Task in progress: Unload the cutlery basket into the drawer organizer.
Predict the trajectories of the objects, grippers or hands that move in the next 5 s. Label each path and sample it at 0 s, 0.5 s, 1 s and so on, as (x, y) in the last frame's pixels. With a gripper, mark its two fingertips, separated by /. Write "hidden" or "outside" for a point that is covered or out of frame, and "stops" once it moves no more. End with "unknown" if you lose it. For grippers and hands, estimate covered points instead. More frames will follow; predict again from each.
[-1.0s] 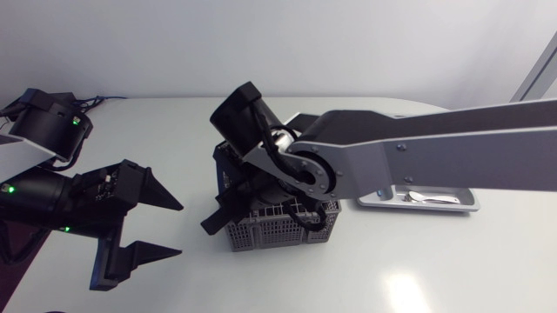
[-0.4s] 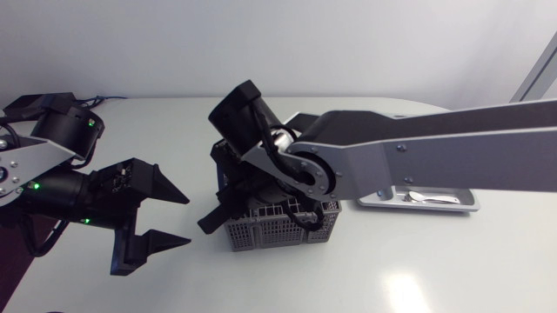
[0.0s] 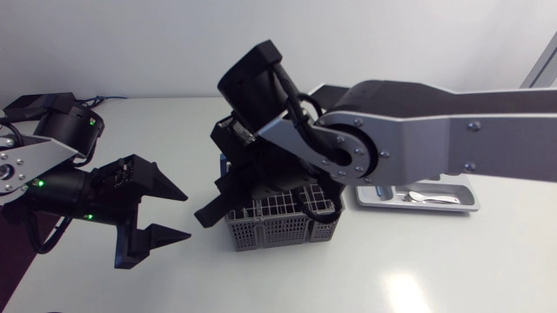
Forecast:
mint green plastic spoon: hidden (239, 207) (232, 188) (310, 141) (408, 147) (437, 172) (430, 190) (428, 197) (428, 198) hidden (428, 198)
gray cutlery basket with blue handle: (280, 197) (280, 197) (280, 197) (280, 197) (280, 197) (280, 197) (280, 197) (280, 197) (279, 197) (274, 192) (266, 182)
robot's left gripper: (188, 205)/(190, 250) (185, 204)/(188, 248) (185, 204)/(188, 248) (185, 204)/(188, 248) (185, 204)/(188, 248) (180, 203)/(184, 246) (177, 202)/(181, 244) (178, 200)/(183, 242) (205, 212)/(208, 225) (219, 215)/(221, 222) (218, 197)/(221, 203)
robot's right gripper: (222, 194)/(223, 194) (212, 192)/(212, 192) (214, 181)/(215, 180) (287, 124)/(288, 124) (417, 130)/(418, 129) (430, 162)/(430, 162) (429, 182)/(431, 181) (407, 174)/(434, 164) (363, 182)/(366, 181) (329, 199)/(330, 199) (320, 185)/(320, 185)

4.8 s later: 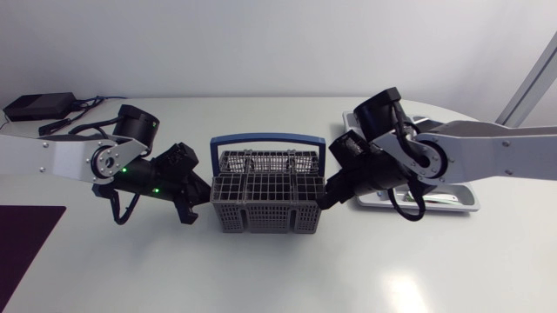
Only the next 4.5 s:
robot's left gripper: (218, 201)/(221, 207) (216, 195)/(218, 201) (214, 194)/(218, 202) (187, 175)/(196, 191) (179, 174)/(195, 200) (128, 161)/(157, 186) (94, 155)/(132, 175) (76, 158)/(120, 172) (74, 180)/(122, 190) (74, 196)/(122, 199)
robot's right gripper: (324, 192)/(324, 192) (318, 183)/(318, 183) (324, 182)/(324, 182) (343, 165)/(343, 165) (334, 176)/(354, 163) (378, 173)/(420, 151) (437, 171)/(491, 156) (460, 174)/(521, 164) (450, 185)/(506, 181) (438, 194)/(488, 194)

